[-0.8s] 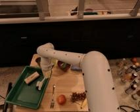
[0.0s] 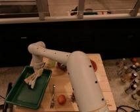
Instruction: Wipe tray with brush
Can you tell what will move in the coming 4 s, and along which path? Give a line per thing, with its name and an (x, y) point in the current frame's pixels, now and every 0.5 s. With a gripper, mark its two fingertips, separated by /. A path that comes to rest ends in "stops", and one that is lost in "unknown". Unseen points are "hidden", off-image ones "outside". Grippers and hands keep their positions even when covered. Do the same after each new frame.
white dish brush: (35, 79) (37, 81) (39, 83) (40, 83) (42, 79) (39, 82) (37, 85) (37, 85) (43, 81)
robot's right gripper: (37, 77)/(37, 77) (33, 83)/(32, 83) (38, 85)/(37, 85) (43, 80)/(43, 80) (43, 76)/(43, 76) (36, 78)/(35, 78) (32, 84)/(31, 83) (42, 83)/(41, 83) (45, 79)/(44, 78)

